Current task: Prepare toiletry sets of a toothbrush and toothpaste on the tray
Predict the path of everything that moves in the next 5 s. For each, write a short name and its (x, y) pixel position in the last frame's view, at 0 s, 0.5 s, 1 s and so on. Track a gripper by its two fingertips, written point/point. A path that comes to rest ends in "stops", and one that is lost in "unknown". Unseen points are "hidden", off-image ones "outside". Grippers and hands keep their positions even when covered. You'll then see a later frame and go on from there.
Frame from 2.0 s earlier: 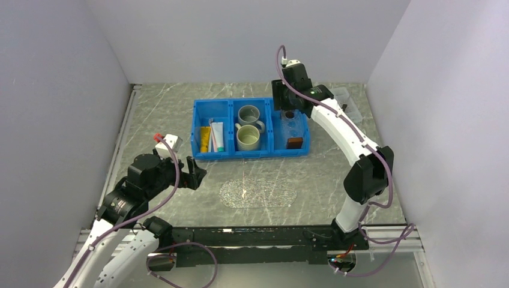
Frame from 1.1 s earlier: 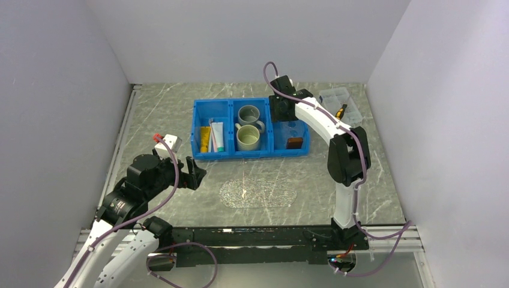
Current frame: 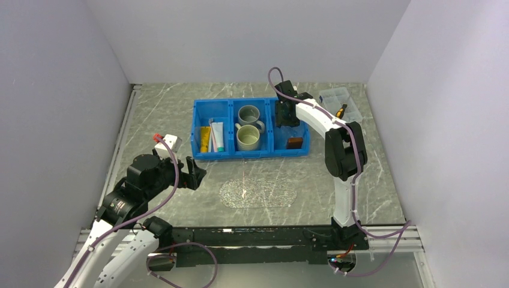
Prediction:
clear holder with brown wooden ends: (292, 130) (291, 130) (291, 130) (291, 126) (291, 125) (288, 149) (277, 176) (265, 188) (261, 189) stops
robot's right gripper: (281, 127)/(290, 126) (283, 127)/(288, 127) (283, 127)/(288, 127) (284, 120)/(289, 120) (283, 117)/(288, 116) (278, 144)/(284, 144) (265, 172)/(270, 171) (254, 185)/(260, 184) stops

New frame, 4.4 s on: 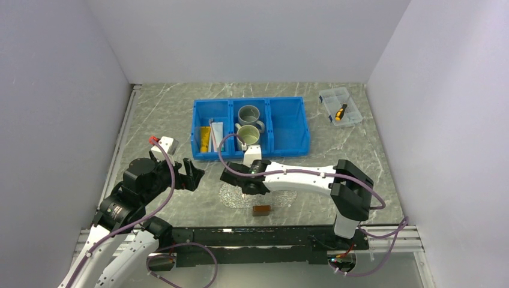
robot's right gripper: (251, 186)/(256, 185) (251, 184)/(256, 184) (251, 184)/(256, 184) (246, 182)/(258, 182) (244, 172)/(257, 171) (246, 144)/(258, 142) (249, 136)/(258, 134) (252, 133)/(261, 132) (252, 134)/(260, 133) (256, 134)/(260, 133) (257, 134)/(259, 134)

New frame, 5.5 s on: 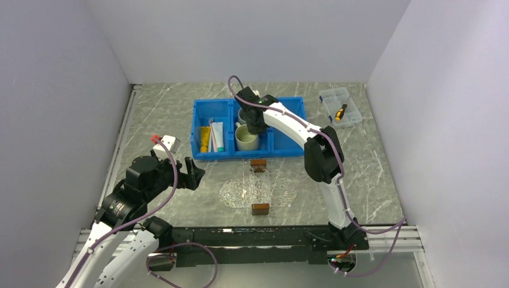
light green mug: (247, 137) (248, 135) (251, 124) (249, 132) (229, 162) (229, 177) (230, 183) (230, 186) stops
robot's left gripper: (182, 164)/(204, 170) (182, 164)/(204, 170) (182, 164)/(204, 170) (181, 164)/(203, 171) (170, 163)/(193, 169) (157, 164)/(181, 167) stops
robot's right gripper: (257, 133)/(258, 133) (258, 129)/(259, 128) (262, 115)/(264, 115) (258, 123)/(260, 122) (235, 151)/(236, 150) (232, 164)/(233, 163) (232, 172)/(233, 171) (233, 176)/(234, 175) stops

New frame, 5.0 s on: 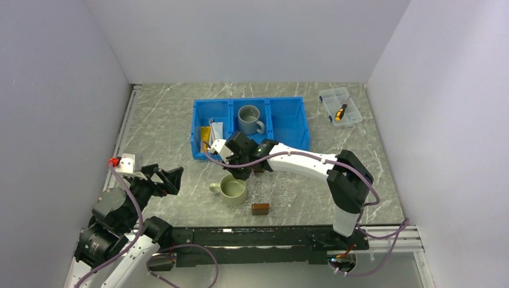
robot's right gripper: (235, 178)/(236, 176) (233, 177)/(235, 172) (229, 170)/(235, 160) (235, 132)/(244, 124) (239, 130)/(248, 125) (241, 124)/(250, 118) (240, 125)/(248, 119) (239, 125)/(245, 120) (242, 124)/(243, 123) stops

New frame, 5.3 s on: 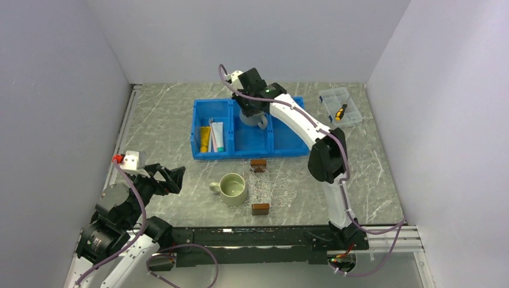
gray mug: (252, 114) (264, 125) (283, 155) (289, 177) (285, 185) stops
robot's left gripper: (159, 164)/(183, 166) (159, 164)/(183, 166) (160, 164)/(184, 167) (161, 164)/(185, 167) (161, 164)/(185, 167) (161, 164)/(185, 167) (161, 164)/(185, 167) (161, 164)/(185, 167) (162, 164)/(186, 167) (171, 161)/(195, 163) (188, 138)/(212, 140)
robot's right gripper: (245, 113)/(246, 112) (257, 123)/(258, 122) (275, 160)/(276, 158) (287, 184)/(288, 182) (281, 192)/(281, 190) (278, 192)/(279, 191) (278, 193)/(278, 192) (276, 192)/(278, 187) (274, 180)/(280, 170) (277, 152)/(290, 143) (280, 148)/(291, 143)

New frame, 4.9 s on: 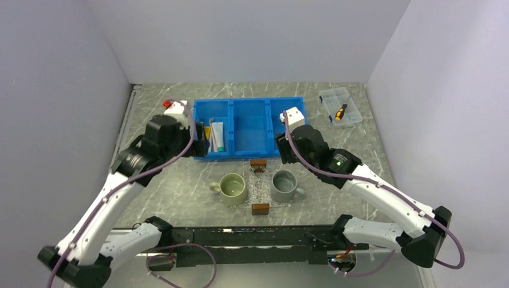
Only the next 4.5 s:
white toothpaste tube with green cap: (218, 136) (218, 136) (218, 136) (218, 136) (219, 136) (221, 136) (222, 136) (211, 122) (212, 129) (219, 158)
robot's left gripper: (184, 141)/(209, 143) (197, 128)/(218, 126) (206, 126)/(221, 123) (209, 133)/(220, 130) (214, 136)/(223, 134) (217, 136)/(222, 134) (221, 134)/(221, 134) (211, 122)/(211, 122) (206, 121)/(206, 121) (217, 160)/(217, 160)
robot's right gripper: (280, 148)/(291, 142) (284, 152)/(294, 147) (284, 158)/(293, 153) (285, 159)/(294, 154) (285, 160)/(294, 155) (285, 161)/(294, 156) (285, 161)/(294, 156) (283, 158)/(292, 153) (271, 154)/(282, 146) (257, 163)/(268, 152)

